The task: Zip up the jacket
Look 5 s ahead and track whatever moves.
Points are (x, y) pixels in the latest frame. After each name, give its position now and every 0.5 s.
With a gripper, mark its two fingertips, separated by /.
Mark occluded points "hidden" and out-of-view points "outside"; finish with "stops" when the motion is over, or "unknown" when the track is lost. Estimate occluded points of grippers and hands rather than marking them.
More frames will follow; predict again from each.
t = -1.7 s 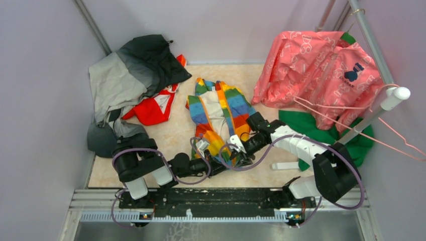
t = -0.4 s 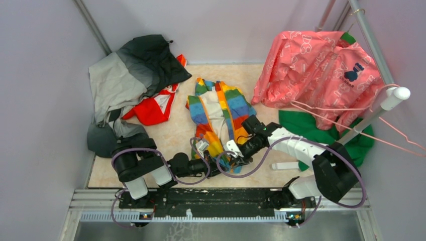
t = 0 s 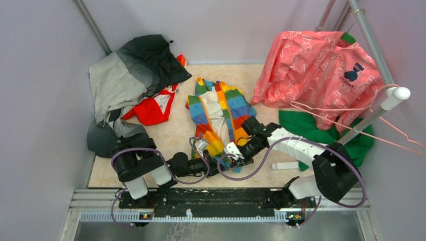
robot's left gripper: (228, 167)/(228, 167) (226, 167)/(226, 167) (225, 166)/(225, 166) (225, 164)/(225, 164) (224, 163)/(224, 163) (227, 160)/(227, 160) (220, 163)/(220, 163) (208, 153)/(212, 156) (205, 156)/(211, 164) (224, 162)/(227, 173) (227, 160)/(231, 171)
robot's right gripper: (232, 169)/(231, 168) (233, 173)/(231, 171) (233, 167)/(228, 153) (231, 167)/(227, 156) (231, 166)/(231, 165) (230, 173)/(230, 173) (233, 167)/(232, 166) (233, 166)/(233, 166) (232, 163)/(232, 163) (233, 166)/(233, 166) (233, 167)/(232, 166)

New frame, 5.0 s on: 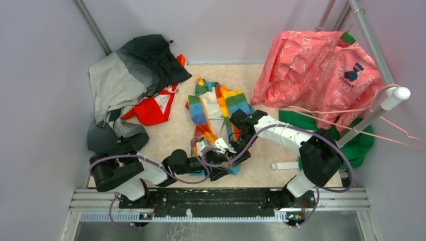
robot's left gripper: (227, 160)/(231, 171) (230, 165)/(230, 165) (226, 166)/(226, 166) (228, 170)/(228, 170) (223, 163)/(228, 170) (225, 145)/(230, 150) (226, 143)/(233, 146) (225, 135)/(225, 135) (220, 139)/(220, 139) (220, 138)/(220, 138) (203, 120)/(206, 129)
robot's right gripper: (233, 167)/(232, 166) (237, 166)/(233, 159) (243, 145)/(249, 135) (238, 147)/(242, 144) (231, 130)/(231, 130) (230, 130)/(230, 130) (229, 129)/(229, 129) (228, 134)/(229, 129) (229, 149)/(229, 138) (225, 147)/(225, 147) (227, 135)/(227, 135)

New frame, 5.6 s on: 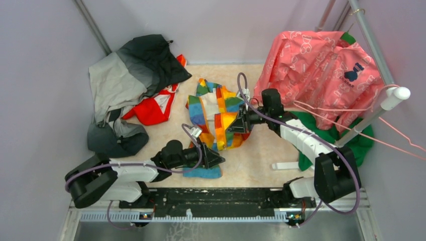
robot's left gripper: (220, 155)/(225, 159) (223, 147)/(228, 151) (223, 146)/(226, 148) (224, 148)/(226, 149) (224, 151)/(226, 150) (222, 148)/(225, 147) (224, 149)/(226, 148) (225, 157)/(229, 157) (221, 150)/(228, 152) (224, 145)/(228, 146) (224, 146)/(228, 146)

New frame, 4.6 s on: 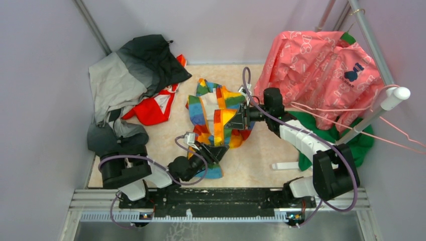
robot's left gripper: (224, 144)/(229, 146) (224, 147)/(228, 147) (226, 150)/(230, 150) (225, 148)/(230, 148) (224, 147)/(229, 147) (223, 147)/(228, 146) (225, 146)/(227, 146) (226, 147)/(226, 147) (226, 148)/(226, 148) (222, 153)/(222, 153) (227, 162)/(227, 162)

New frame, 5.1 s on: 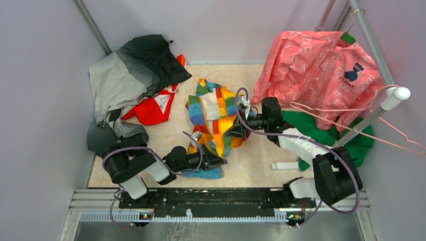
robot's left gripper: (227, 162)/(227, 162) (220, 169)/(224, 170) (211, 149)/(220, 155) (222, 138)/(226, 142) (223, 134)/(223, 134) (223, 118)/(223, 118) (220, 113)/(220, 113) stops
robot's right gripper: (223, 133)/(223, 133) (225, 133)/(225, 132) (225, 142)/(225, 141) (226, 143)/(226, 143) (233, 144)/(233, 135) (234, 154)/(232, 143) (228, 146)/(228, 139) (227, 137)/(226, 134) stops

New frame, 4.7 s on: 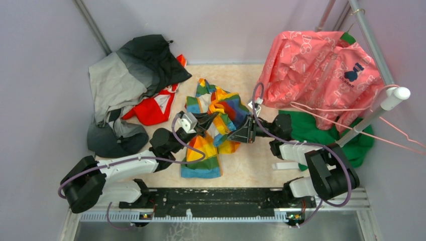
robot's left gripper: (218, 111)/(218, 111) (218, 111)/(218, 111) (219, 111)/(219, 111) (219, 112)/(219, 112) (217, 111)/(217, 111) (215, 113)/(215, 113) (217, 115)/(217, 115) (218, 117)/(218, 117) (221, 113)/(221, 113) (224, 115)/(224, 115) (225, 119)/(225, 119)
robot's right gripper: (227, 137)/(227, 136) (227, 135)/(227, 135) (227, 134)/(227, 133) (227, 131)/(228, 130) (229, 131)/(229, 131) (229, 133)/(229, 133) (230, 137)/(230, 137) (233, 134)/(233, 134) (236, 141)/(237, 138) (238, 142)/(241, 131) (233, 135)/(236, 124)

